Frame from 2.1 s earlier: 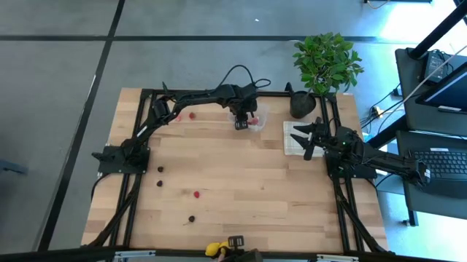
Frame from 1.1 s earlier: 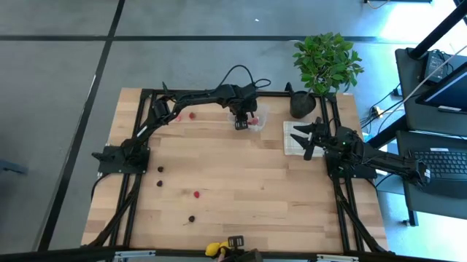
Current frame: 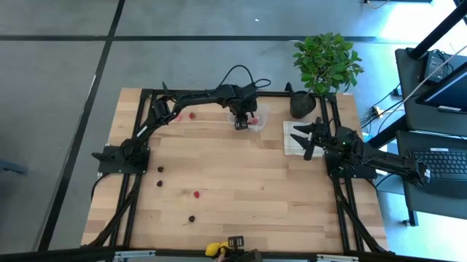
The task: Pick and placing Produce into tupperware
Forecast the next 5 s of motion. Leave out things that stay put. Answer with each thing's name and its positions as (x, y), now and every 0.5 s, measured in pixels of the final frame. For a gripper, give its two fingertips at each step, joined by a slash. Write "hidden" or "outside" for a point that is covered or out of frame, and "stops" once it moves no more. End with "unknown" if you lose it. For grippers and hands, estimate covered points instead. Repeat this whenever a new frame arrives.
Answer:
robot's left gripper: (244, 113)/(245, 119) (247, 106)/(247, 111) (226, 92)/(227, 98) (212, 91)/(215, 99) (201, 89)/(206, 100) (195, 96)/(200, 107) (193, 103)/(198, 113) (195, 107)/(198, 117) stops

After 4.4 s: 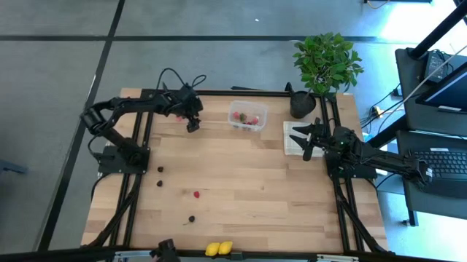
robot's left gripper: (198, 110)/(201, 121) (195, 109)/(199, 119) (195, 109)/(199, 119) (197, 110)/(199, 119) (197, 111)/(199, 120) (199, 113)/(201, 121) (198, 113)/(200, 121) (198, 113)/(199, 118) (198, 115)/(199, 116) (199, 116)/(199, 116) (205, 126)/(205, 126)

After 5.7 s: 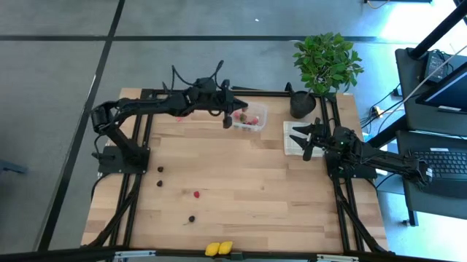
dark red raspberry: (244, 108) (251, 111) (249, 119) (245, 122) stops
robot's left gripper: (248, 105)/(248, 105) (254, 105)/(254, 105) (253, 114)/(253, 114) (249, 117)/(249, 117) (249, 117)/(249, 117) (250, 117)/(250, 117) (250, 115)/(251, 117) (254, 112)/(254, 112) (249, 101)/(250, 104) (212, 82)/(218, 93) (185, 86)/(193, 93)

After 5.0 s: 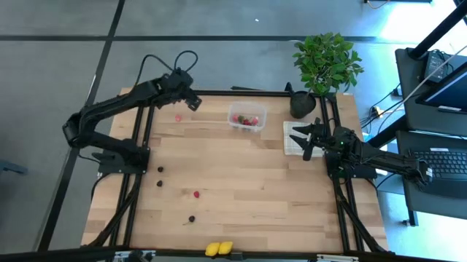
pink raspberry: (178, 118) (178, 118) (178, 118) (178, 118) (178, 118) hidden hidden hidden hidden (233, 112) (245, 102)
robot's left gripper: (185, 86)/(193, 93) (177, 99)/(186, 104) (175, 109)/(184, 113) (174, 116)/(182, 120) (175, 117)/(182, 121) (177, 118)/(180, 120) (177, 118)/(180, 120) (177, 118)/(180, 120) (194, 126)/(196, 127) (238, 109)/(238, 111) (245, 101)/(246, 104)

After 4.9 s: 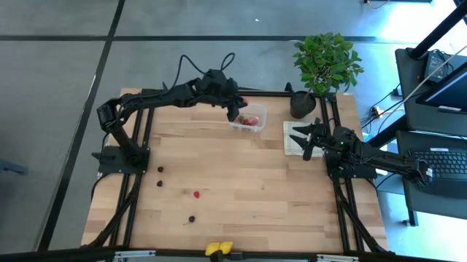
pink raspberry: (246, 102) (242, 101) hidden hidden hidden hidden hidden (252, 121) stops
robot's left gripper: (246, 100)/(247, 104) (242, 101)/(243, 104) (243, 108)/(244, 111) (240, 116)/(242, 118) (240, 116)/(242, 119) (240, 116)/(241, 119) (240, 115)/(242, 120) (235, 113)/(237, 117) (224, 99)/(226, 102) (213, 111)/(214, 113) (209, 122)/(209, 123)

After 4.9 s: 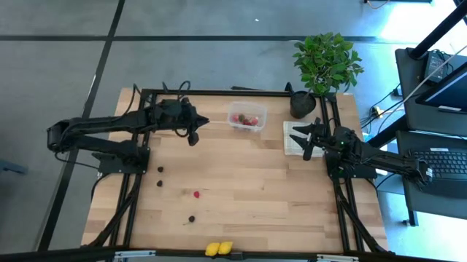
robot's left gripper: (209, 120)/(209, 121) (210, 133)/(210, 133) (208, 137)/(209, 141) (205, 143)/(204, 154) (205, 147)/(204, 158) (205, 164)/(203, 175) (202, 182)/(197, 193) (202, 188)/(196, 198) (200, 191)/(196, 198) (200, 193)/(197, 197) (204, 199)/(202, 202)

